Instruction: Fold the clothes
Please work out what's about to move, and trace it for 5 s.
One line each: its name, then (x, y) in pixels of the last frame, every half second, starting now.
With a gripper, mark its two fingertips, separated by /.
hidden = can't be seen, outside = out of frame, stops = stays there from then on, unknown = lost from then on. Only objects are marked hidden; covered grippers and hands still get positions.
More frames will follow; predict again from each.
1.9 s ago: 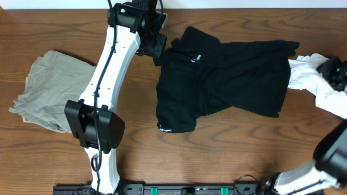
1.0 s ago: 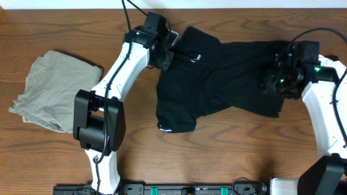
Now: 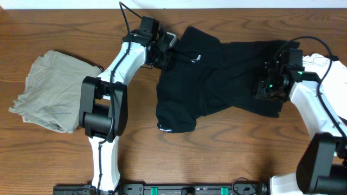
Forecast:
black T-shirt: (220, 77) (220, 77) (223, 77) (220, 78) (218, 78) (218, 78) (218, 78) (218, 78) (217, 79) (214, 81) (210, 82)
robot's left gripper: (165, 62)/(173, 65) (167, 66)/(175, 69) (164, 70)/(171, 72) (146, 70)/(154, 70) (143, 64)/(153, 66) (141, 91)/(157, 93) (166, 129)/(180, 132) (174, 129)/(189, 132) (181, 128)/(182, 128) (153, 122)/(154, 122) (147, 120)/(147, 120)
robot's right gripper: (253, 91)/(264, 93) (249, 99)/(260, 101) (268, 102)/(278, 106) (272, 102)/(283, 107) (271, 101)/(282, 105) (285, 80)/(301, 87) (282, 88)/(299, 95) (281, 90)/(298, 97) (281, 91)/(297, 98) (278, 94)/(295, 101) (272, 100)/(288, 107)

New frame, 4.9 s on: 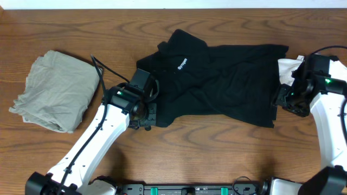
robot's left gripper: (147, 120)/(147, 120) (143, 131)/(143, 131) stops
robot's right gripper: (273, 100)/(289, 107) (266, 109)/(280, 115) (262, 119)/(274, 124) (266, 119)/(266, 119) (265, 123)/(265, 123) (278, 101)/(279, 102) (277, 116)/(283, 120) (277, 117)/(283, 121) (272, 115)/(279, 121) (274, 111)/(280, 116) (272, 114)/(279, 118)

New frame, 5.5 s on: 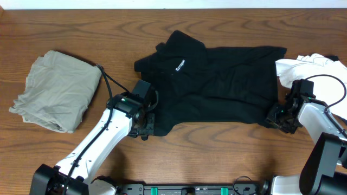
black T-shirt: (209, 84) (209, 84) (209, 84) (205, 88) (198, 117) (205, 118) (212, 75) (222, 6) (201, 54) (203, 77) (204, 81)
robot's left gripper: (144, 130)/(144, 130) (144, 130)/(144, 130) (143, 130)/(144, 130) (135, 115)/(135, 116) (99, 102)/(100, 102) (81, 101)/(82, 101) (128, 27)/(129, 27) outside (127, 69)/(127, 69) (137, 112)/(137, 112) (142, 120)/(142, 120)
robot's right gripper: (269, 120)/(277, 125) (272, 117)/(277, 121) (272, 121)/(272, 121) (286, 113)/(286, 113) (318, 99)/(318, 99) outside (320, 31)/(320, 31) (336, 1)/(336, 1) (301, 65)/(301, 65) (284, 106)/(284, 106) (289, 113)/(289, 113)

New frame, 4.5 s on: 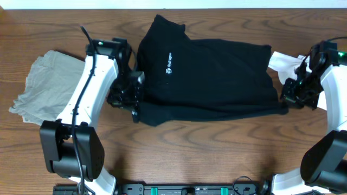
black T-shirt: (203, 77) (204, 81) (204, 84) (204, 88) (204, 89) (204, 81) (203, 75) stops
robot's left gripper: (137, 112)/(137, 112) (142, 120)/(142, 120) (141, 125)/(142, 125) (140, 135)/(141, 135) (136, 141)/(137, 141) (142, 106)/(142, 106) (145, 85)/(146, 85) (145, 84)/(146, 84) (144, 84)/(148, 84) (138, 87)/(152, 86) (135, 97)/(152, 95)
robot's right gripper: (284, 106)/(284, 106) (289, 113)/(289, 113) (281, 130)/(281, 130) (281, 132)/(281, 132) (286, 135)/(286, 135) (287, 117)/(287, 117) (287, 98)/(287, 98) (282, 92)/(282, 92) (279, 85)/(285, 90) (267, 90)/(270, 92) (265, 93)/(268, 94)

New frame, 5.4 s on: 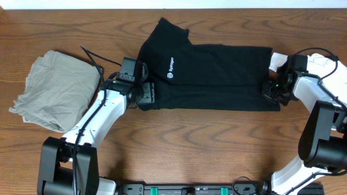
robot's left gripper: (135, 95)/(152, 94) (144, 93)/(145, 93) (140, 89)/(150, 89) (151, 86)/(152, 86) (152, 50)/(166, 48) (151, 77)/(170, 73) (171, 87)/(171, 87) (172, 74)/(172, 74) (169, 69)/(170, 69) (175, 82)/(175, 82) (173, 90)/(173, 90)
robot's right gripper: (263, 95)/(264, 96) (262, 94)/(263, 94) (262, 93)/(263, 94) (262, 94)/(263, 94) (263, 94)/(263, 95) (263, 94)/(263, 95) (263, 95)/(263, 95) (263, 95)/(263, 95) (263, 94)/(263, 94) (269, 85)/(270, 85) (244, 93)/(247, 93)

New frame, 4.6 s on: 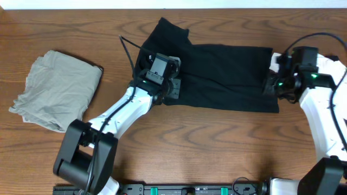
robot's left gripper: (176, 84)/(176, 84) (172, 90)/(173, 90) (169, 93)/(169, 94) (168, 94)/(169, 94) (168, 95)/(168, 95) (160, 94)/(160, 94) (155, 94)/(156, 94) stops
robot's right gripper: (264, 87)/(265, 87) (240, 95)/(242, 95) (224, 97)/(226, 96) (223, 94)/(226, 94) (225, 87)/(230, 87) (234, 104)/(238, 104) (234, 104)/(238, 104) (233, 96)/(238, 96) (238, 91)/(244, 90) (236, 92)/(242, 90) (241, 83)/(241, 83)

